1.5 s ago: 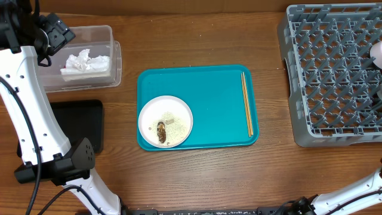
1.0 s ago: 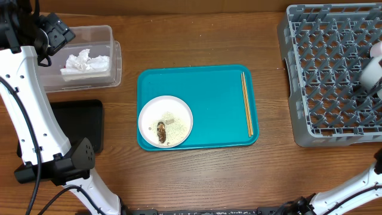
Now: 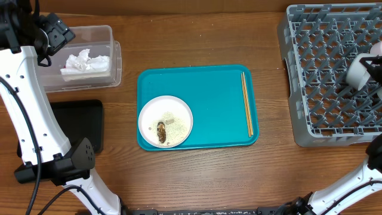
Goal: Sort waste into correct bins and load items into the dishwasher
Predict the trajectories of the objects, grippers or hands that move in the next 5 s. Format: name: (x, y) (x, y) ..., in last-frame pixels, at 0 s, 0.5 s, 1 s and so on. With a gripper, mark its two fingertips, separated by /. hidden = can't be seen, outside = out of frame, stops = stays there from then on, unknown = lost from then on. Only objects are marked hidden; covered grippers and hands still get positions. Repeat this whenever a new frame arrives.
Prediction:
white bowl: (359, 72) (361, 75) (363, 79) (365, 82) stops
wooden chopstick: (246, 105) (246, 105) (246, 105) (246, 105) (246, 105) (246, 105) (246, 105) (246, 105) (245, 105) (244, 100) (251, 76)
robot's right gripper: (361, 60)/(361, 60) (375, 65)/(376, 67) outside outside (311, 50)/(318, 58) (242, 76)/(261, 78) (247, 94)/(251, 94) (242, 102)/(246, 102) (242, 104)/(246, 104) (242, 107)/(242, 107) (259, 62)/(260, 62)

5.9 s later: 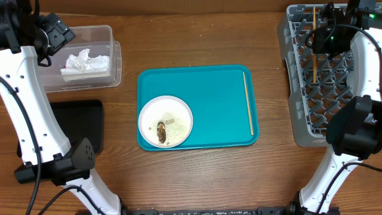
wooden chopstick: (248, 103) (248, 103) (248, 103) (248, 103) (248, 103) (248, 103) (248, 103) (247, 104) (244, 105) (241, 106) (284, 70)
robot's right gripper: (313, 47)/(313, 47) (302, 51)/(309, 51) (270, 49)/(291, 53) (235, 86)/(254, 86) (236, 99)/(254, 99) (240, 104)/(256, 105) (242, 86)/(258, 87) (236, 99)/(251, 99) (236, 103)/(249, 103) (241, 106)/(241, 106) (272, 64)/(272, 64)

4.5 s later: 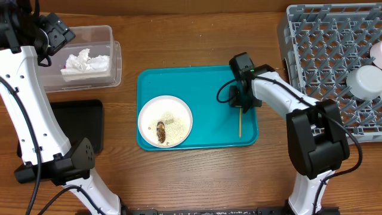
wooden chopstick: (241, 106) (284, 70) (319, 40) (322, 38) (311, 42) hidden hidden hidden hidden hidden hidden
robot's left gripper: (35, 64)/(64, 38) (35, 64)/(64, 38) (35, 64)/(64, 38) (35, 64)/(64, 38) (35, 64)/(64, 38) (35, 64)/(64, 38) (35, 64)/(64, 38) (35, 64)/(64, 38) (35, 64)/(64, 38) (35, 64)/(64, 38) (50, 60)/(78, 35)
robot's right gripper: (241, 106)/(241, 106) (272, 64)/(272, 64) (319, 34)/(319, 34) (319, 39)/(319, 39) (309, 43)/(309, 43) (301, 47)/(314, 44) (275, 51)/(294, 52) (257, 47)/(260, 58) (285, 64)/(313, 77) (350, 69)/(381, 95) (351, 69)/outside

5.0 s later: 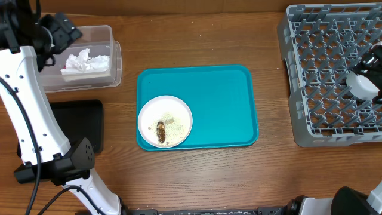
pale pink plate: (165, 121) (165, 121) (165, 121) (165, 121) (165, 121) (165, 121) (165, 121) (165, 121) (165, 121) (157, 116) (131, 113)
pile of white rice: (170, 128) (170, 128) (170, 128) (170, 128) (170, 128) (170, 128) (170, 128) (170, 129) (169, 129) (161, 124) (136, 121)
robot's left gripper: (50, 60)/(78, 35) (171, 63)/(198, 58) (186, 94)/(220, 100) (183, 104)/(216, 102) (189, 108)/(209, 101) (185, 111)/(205, 104) (184, 110)/(203, 104) (188, 115)/(199, 112) (189, 114)/(189, 114) (185, 111)/(186, 111) (163, 99)/(163, 99)

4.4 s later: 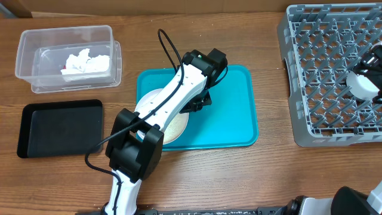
pale pink plate: (162, 116) (136, 113) (110, 110) (85, 107) (81, 106) (77, 106) (77, 102) (78, 99) (76, 98) (65, 105) (55, 110)
pile of white rice: (167, 124) (141, 121) (116, 118) (91, 115) (85, 119) (78, 123) (77, 126) stops
robot's left gripper: (186, 110)/(186, 110) (171, 105)/(171, 105) (126, 87)/(126, 87) (102, 85)/(102, 85) (96, 81)/(96, 80) (82, 80)/(82, 80) (77, 77)/(77, 77) (72, 73)/(72, 73) (66, 73)/(66, 72) (54, 79)/(54, 79) (48, 84)/(48, 84)

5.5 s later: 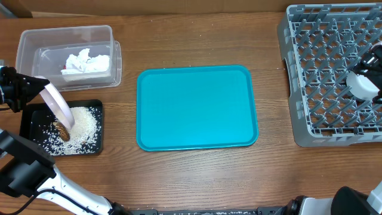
pale pink plate: (56, 103) (57, 100) (61, 95) (71, 96) (72, 95) (73, 91) (105, 94) (155, 105) (171, 108) (187, 111) (193, 112)
robot's left gripper: (49, 81)/(49, 81) (51, 81)/(51, 81) (53, 74)/(53, 74) (58, 76)/(58, 76) (58, 76)/(58, 76) (59, 76)/(59, 76) (106, 76)/(107, 76) (202, 99)/(202, 99) (218, 109)/(219, 109) (200, 114)/(212, 114) (109, 77)/(139, 67)

